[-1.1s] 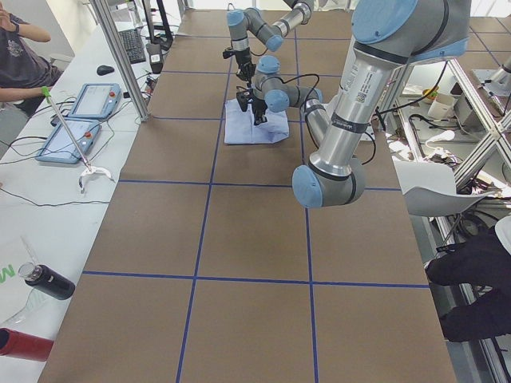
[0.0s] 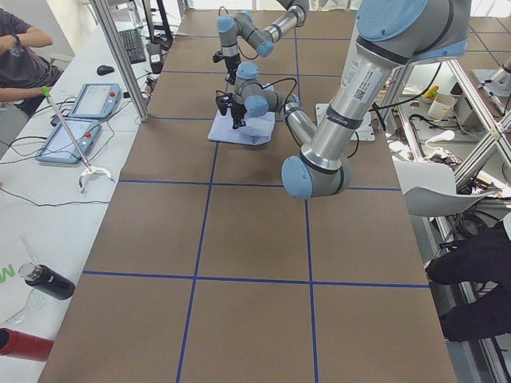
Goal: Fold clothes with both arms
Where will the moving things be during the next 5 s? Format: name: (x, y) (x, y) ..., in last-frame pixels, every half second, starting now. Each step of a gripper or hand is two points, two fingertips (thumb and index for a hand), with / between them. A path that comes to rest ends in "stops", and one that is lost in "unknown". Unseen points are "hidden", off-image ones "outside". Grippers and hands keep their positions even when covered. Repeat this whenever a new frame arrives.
light blue shirt: (242, 120) (236, 119) (230, 118) (225, 117) stops
human hand on the left: (13, 37)/(17, 43) (14, 52)/(20, 57) (16, 67)/(24, 71) (18, 81)/(27, 85) (18, 81)/(27, 85) (18, 81)/(26, 85) (16, 68)/(25, 73) outside outside outside outside
human hand on the right: (2, 38)/(0, 44) (4, 53)/(0, 58) (6, 67)/(1, 73) (7, 81)/(1, 87) (8, 80)/(1, 86) (8, 79)/(2, 85) (9, 68)/(3, 74) outside outside outside outside
robot's left gripper: (234, 127)/(234, 127) (230, 121)/(230, 121) (222, 118)/(222, 118) (213, 121)/(213, 121) (210, 121)/(208, 118) (206, 125)/(199, 111) (211, 132)/(203, 115) (222, 141)/(216, 123) (223, 160)/(222, 141) (209, 198)/(214, 177) (199, 251)/(208, 226)
robot's right gripper: (238, 91)/(238, 91) (232, 85)/(232, 85) (226, 84)/(226, 84) (216, 84)/(216, 83) (210, 85)/(212, 84) (202, 84)/(212, 80) (204, 82)/(216, 77) (210, 78)/(219, 72) (213, 53)/(217, 46) (222, 29)/(221, 22) (233, 16)/(231, 10)

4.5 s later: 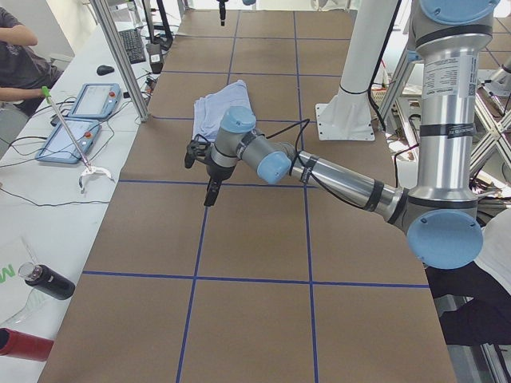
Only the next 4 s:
human hand on the left: outside outside outside outside (35, 70)/(45, 75) (39, 80)/(47, 87) (42, 86)/(49, 94) stops
human hand on the right: outside outside outside outside (38, 69)/(28, 74) (38, 79)/(34, 85) (38, 84)/(37, 92) stops
robot's left gripper: (208, 202)/(213, 180) (199, 253)/(208, 227) (193, 266)/(203, 238) (202, 291)/(209, 262) (209, 297)/(218, 268) (225, 283)/(230, 254) (239, 281)/(242, 252) stops
robot's right gripper: (222, 28)/(222, 21) (233, 15)/(231, 9) (238, 9)/(237, 4) (244, 10)/(243, 4) (248, 11)/(247, 4) (247, 11)/(248, 4) (246, 10)/(249, 6) (251, 10)/(253, 4) (257, 11)/(258, 4)

